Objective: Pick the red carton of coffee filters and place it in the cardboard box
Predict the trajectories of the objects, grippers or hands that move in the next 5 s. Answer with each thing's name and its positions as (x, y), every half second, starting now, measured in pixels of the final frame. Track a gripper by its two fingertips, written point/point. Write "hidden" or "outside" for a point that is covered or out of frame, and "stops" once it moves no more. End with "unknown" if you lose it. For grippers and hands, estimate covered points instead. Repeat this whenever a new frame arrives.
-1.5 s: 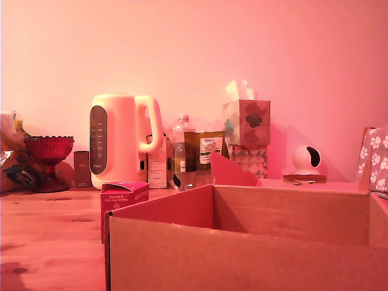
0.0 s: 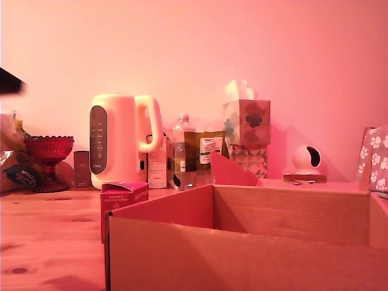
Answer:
red coffee filter carton: (124, 212) (124, 212) (124, 212) (124, 212) (124, 212) (117, 166) (110, 119) (165, 107) (230, 129) (245, 170) (247, 213)
black robot gripper: (21, 90)/(25, 85) (66, 112)/(85, 102) (110, 133)/(146, 119) (113, 148)/(158, 141) (107, 201)/(153, 195) (103, 163)/(140, 159) (98, 126)/(126, 122) (150, 115)/(177, 111) (213, 139)/(243, 134) (230, 162)/(268, 158) (235, 184)/(283, 180)

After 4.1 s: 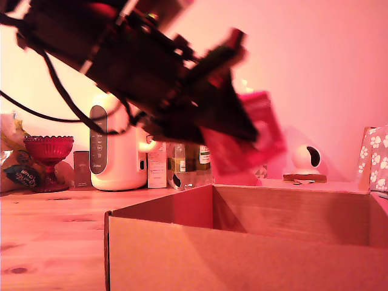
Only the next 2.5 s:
red coffee filter carton: (243, 135) (246, 178) (248, 222) stops
black robot gripper: (226, 145)/(256, 139) (231, 167)/(271, 162) (236, 188)/(286, 185) (223, 132)/(234, 132) (130, 117)/(135, 115) (50, 119)/(53, 117)

